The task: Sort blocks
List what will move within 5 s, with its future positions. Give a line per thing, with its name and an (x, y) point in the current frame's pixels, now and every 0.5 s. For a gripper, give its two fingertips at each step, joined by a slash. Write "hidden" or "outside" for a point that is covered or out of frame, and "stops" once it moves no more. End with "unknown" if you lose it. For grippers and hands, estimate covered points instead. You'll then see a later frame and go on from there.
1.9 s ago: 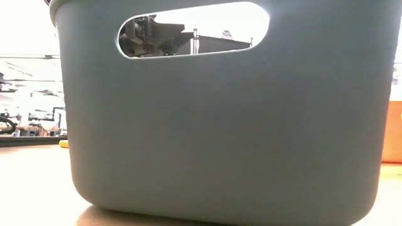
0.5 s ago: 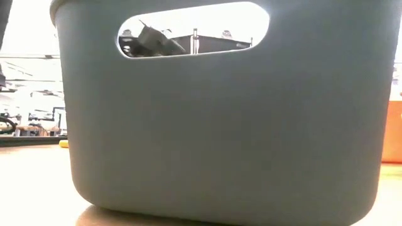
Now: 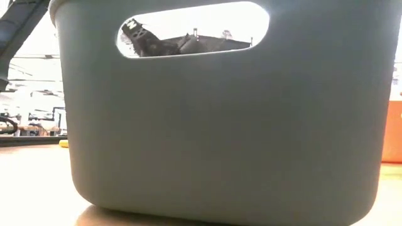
left gripper: (188, 119)/(173, 119) (188, 122)/(173, 122) (185, 135)/(170, 135) (195, 131)/(181, 131) (201, 129)/(188, 129) (209, 126)/(196, 126) (220, 121)/(208, 121) (223, 119)/(210, 119) (220, 122)/(210, 122) (217, 126)/(210, 126) (216, 126)/(210, 126)

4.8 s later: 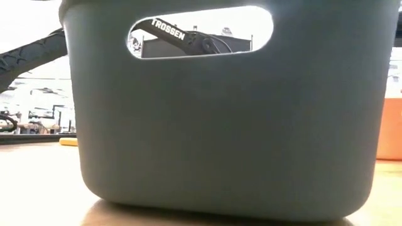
pink basket: hidden hidden hidden (401, 94) (401, 94) (401, 94) (401, 94) (400, 96) (398, 108) (397, 110) (395, 119)
left gripper: (217, 126)/(210, 126) (216, 127)/(209, 127) (214, 128)/(208, 128) (215, 128)/(208, 128) (222, 122)/(209, 122) (222, 114)/(207, 114) (212, 99)/(198, 99) (207, 83)/(196, 82) (217, 62)/(212, 56) (217, 61)/(212, 55) (217, 59)/(213, 53)

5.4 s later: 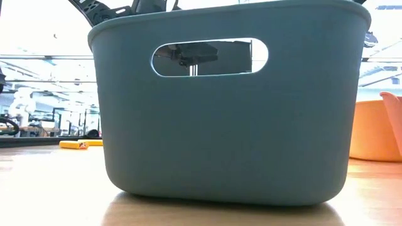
left gripper: (218, 58)/(214, 52) (219, 56)/(214, 51) (219, 55)/(215, 49) (220, 52)/(216, 47) (222, 49)/(217, 45) (227, 46)/(220, 42) (233, 43)/(225, 40) (242, 42)/(232, 39) (251, 41)/(240, 39) (255, 40)/(244, 38) (253, 38)/(243, 36)

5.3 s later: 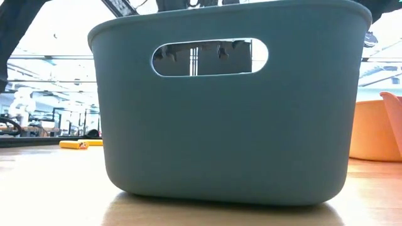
left gripper: (251, 36)/(242, 35) outside outside outside outside (163, 41)/(148, 41) (141, 41)/(122, 41) outside outside outside outside

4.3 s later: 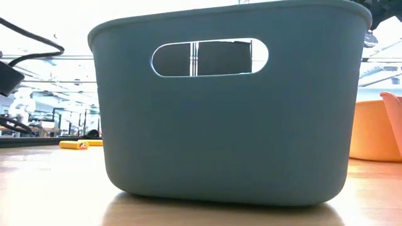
red block: hidden hidden hidden (19, 105) (203, 1) hidden hidden hidden hidden hidden hidden
left gripper: outside outside outside (6, 108)/(13, 102) outside (280, 56)/(273, 56) (334, 70)/(328, 70) (352, 91)/(345, 91) (355, 94)/(342, 94) (264, 53)/(248, 53) (188, 88)/(170, 88)

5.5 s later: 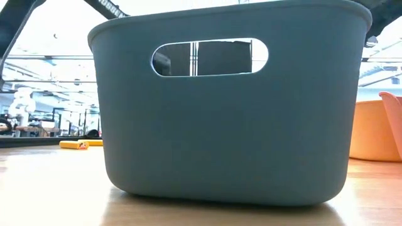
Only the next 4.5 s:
left gripper: (157, 126)/(138, 126) (141, 138)/(123, 138) (133, 145)/(115, 145) (128, 146)/(114, 146) (124, 146)/(115, 146) (143, 134)/(137, 134) (198, 80)/(193, 80) (248, 37)/(243, 37) (283, 43)/(276, 43) (303, 55)/(296, 55)

